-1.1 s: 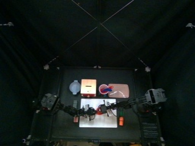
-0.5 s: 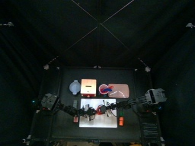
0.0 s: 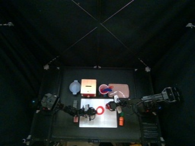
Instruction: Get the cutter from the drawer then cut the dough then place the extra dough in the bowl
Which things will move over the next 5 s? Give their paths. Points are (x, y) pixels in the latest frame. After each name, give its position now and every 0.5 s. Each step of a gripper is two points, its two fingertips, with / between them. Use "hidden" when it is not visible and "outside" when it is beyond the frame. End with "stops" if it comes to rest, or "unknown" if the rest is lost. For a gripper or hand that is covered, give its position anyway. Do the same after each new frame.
red dough ring: (100, 110) (100, 110) (100, 110) (100, 110) (100, 110) (100, 109) (100, 106) (93, 93) (80, 87) (76, 86) (75, 87)
robot's left gripper: (96, 110)/(96, 114) (97, 107)/(97, 112) (98, 105)/(98, 111) (100, 102)/(100, 107) (100, 103)/(100, 108) (100, 104)/(100, 109) (101, 103)/(101, 107) (95, 93)/(96, 97) (82, 83)/(83, 87) (73, 82)/(76, 86) (73, 80)/(77, 85)
robot's right gripper: (106, 107)/(106, 105) (111, 108)/(110, 106) (110, 111)/(109, 105) (110, 111)/(108, 105) (110, 111)/(109, 105) (110, 111)/(109, 105) (110, 111)/(109, 105) (109, 111)/(108, 104) (108, 110)/(106, 104) (106, 109)/(105, 103) (105, 109)/(104, 103)

